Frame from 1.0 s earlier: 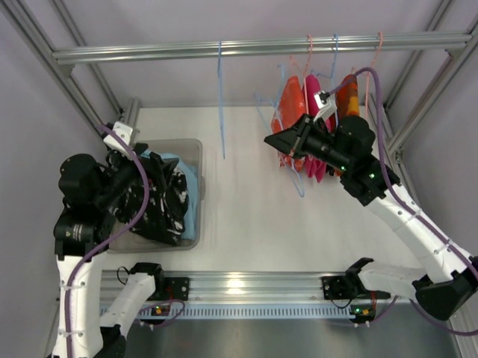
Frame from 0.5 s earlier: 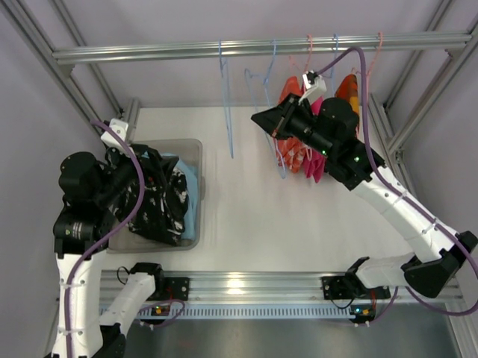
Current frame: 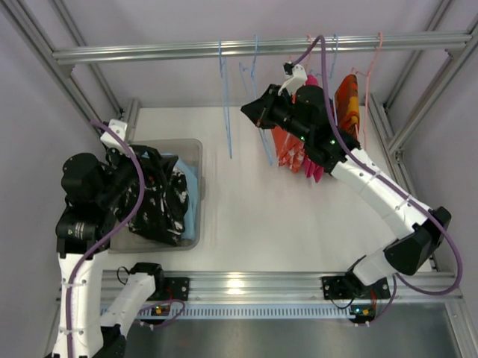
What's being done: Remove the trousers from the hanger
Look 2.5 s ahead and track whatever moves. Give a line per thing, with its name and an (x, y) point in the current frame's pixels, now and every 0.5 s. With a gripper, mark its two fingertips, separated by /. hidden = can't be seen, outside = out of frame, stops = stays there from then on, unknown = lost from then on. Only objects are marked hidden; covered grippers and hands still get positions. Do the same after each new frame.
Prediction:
light blue wire hanger: (256, 104) (256, 102) (250, 98) (247, 98) (249, 99) (257, 99)
robot's left gripper: (148, 146)/(177, 155) (148, 150)/(177, 157) (148, 150)/(177, 156) (148, 146)/(177, 150) (143, 139)/(173, 142) (131, 138)/(163, 141)
robot's right gripper: (242, 108)/(242, 108) (242, 108)/(242, 108) (240, 102)/(241, 102) (228, 117)/(250, 117) (287, 127)/(314, 112) (352, 152)/(387, 147)

